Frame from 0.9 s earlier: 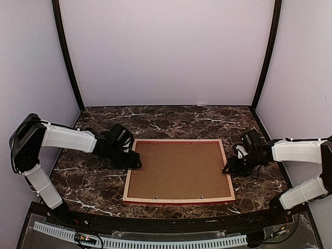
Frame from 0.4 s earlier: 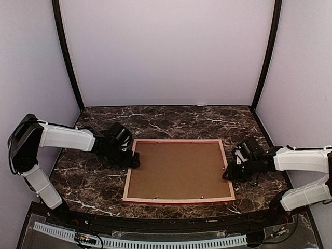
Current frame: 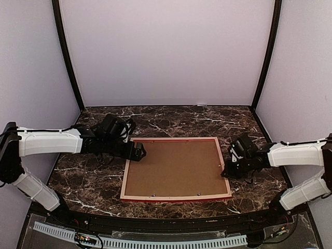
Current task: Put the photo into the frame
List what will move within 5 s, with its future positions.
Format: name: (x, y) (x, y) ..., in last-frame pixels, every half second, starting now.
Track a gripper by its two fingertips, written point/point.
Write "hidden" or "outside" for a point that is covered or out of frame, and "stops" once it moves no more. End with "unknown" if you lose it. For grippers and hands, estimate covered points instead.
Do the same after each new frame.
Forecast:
red picture frame with cat photo: (175, 168) (169, 159) (169, 155) (170, 158) (169, 159) (167, 156) (168, 151) (169, 149) (169, 149) (171, 146) (175, 139)
robot's left gripper: (128, 150)/(146, 154) (148, 162)/(163, 177) (157, 174)/(166, 196) (154, 172)/(160, 190) (153, 176)/(155, 186) (152, 170)/(153, 176) (148, 159)/(149, 166) (145, 150)/(145, 157) (144, 148)/(144, 155) (145, 136)/(145, 151) (119, 96)/(134, 125)
robot's right gripper: (223, 174)/(227, 175) (215, 161)/(219, 161) (216, 155)/(220, 155) (218, 158)/(221, 158) (214, 158)/(221, 158) (210, 136)/(222, 135) (200, 142)/(210, 129) (189, 157)/(197, 138) (191, 157)/(195, 146) (193, 158)/(196, 149) (198, 151)/(200, 144)

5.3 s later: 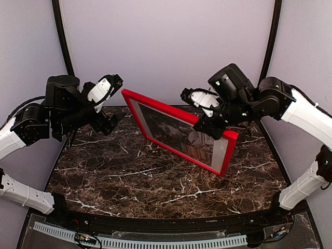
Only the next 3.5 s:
red picture frame with cat photo: (181, 133) (186, 128) (185, 132) (182, 142) (180, 151) stops
robot's left gripper: (105, 91)/(125, 113) (108, 110)/(129, 123) (121, 131)/(141, 141) (126, 139)/(145, 148) (122, 140)/(142, 147) (110, 134)/(129, 139) (92, 126)/(112, 127) (75, 114)/(96, 115)
robot's right gripper: (195, 128)/(198, 123) (204, 109)/(208, 109) (210, 124)/(214, 127) (211, 152)/(216, 158) (212, 157)/(218, 164) (216, 142)/(227, 147) (222, 129)/(241, 130) (233, 119)/(252, 119)

